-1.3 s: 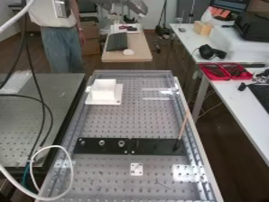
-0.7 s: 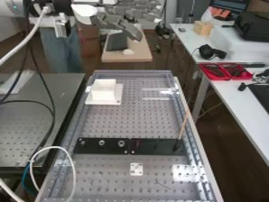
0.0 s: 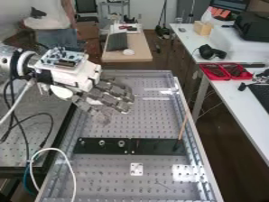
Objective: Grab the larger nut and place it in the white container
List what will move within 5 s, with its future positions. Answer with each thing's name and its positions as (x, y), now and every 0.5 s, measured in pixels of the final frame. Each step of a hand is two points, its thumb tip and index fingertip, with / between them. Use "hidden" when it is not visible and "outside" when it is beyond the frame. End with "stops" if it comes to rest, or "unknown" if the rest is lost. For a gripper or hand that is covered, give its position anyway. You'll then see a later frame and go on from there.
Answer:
five-fingered robot hand: (105, 99)/(128, 90) (100, 120)/(116, 113) (96, 137)/(106, 132) (97, 141)/(106, 136) (97, 142)/(106, 137) (97, 142)/(105, 137) (97, 142)/(105, 137) (98, 143)/(106, 138) stops
human hand, in black glove on the left: (42, 11)/(47, 15) (42, 23)/(48, 26) (41, 33)/(49, 36) (42, 35)/(50, 37) stops

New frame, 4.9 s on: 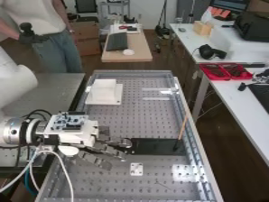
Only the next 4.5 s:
five-fingered robot hand: (98, 143)/(106, 139) (99, 144)/(106, 140) (99, 144)/(107, 140) (101, 140)/(109, 136) (105, 120)/(113, 115) (106, 94)/(114, 90) (106, 85)/(115, 80) (105, 82)/(117, 76) (105, 82)/(122, 73) (107, 66)/(125, 56)
human hand, in black glove on the left: (41, 36)/(50, 39) (42, 37)/(50, 40) (42, 38)/(50, 40) (43, 34)/(52, 37) (47, 26)/(55, 28) (52, 21)/(59, 22) (55, 20)/(62, 21) (55, 19)/(61, 21) (52, 12)/(59, 13) outside
human hand, bare on the right: (73, 39)/(76, 44) (73, 39)/(76, 44) (73, 39)/(76, 44) (73, 39)/(76, 44) (73, 39)/(76, 44) (73, 39)/(76, 44) (73, 38)/(76, 43) (74, 38)/(77, 43) (87, 36)/(92, 39) (103, 39)/(111, 41)

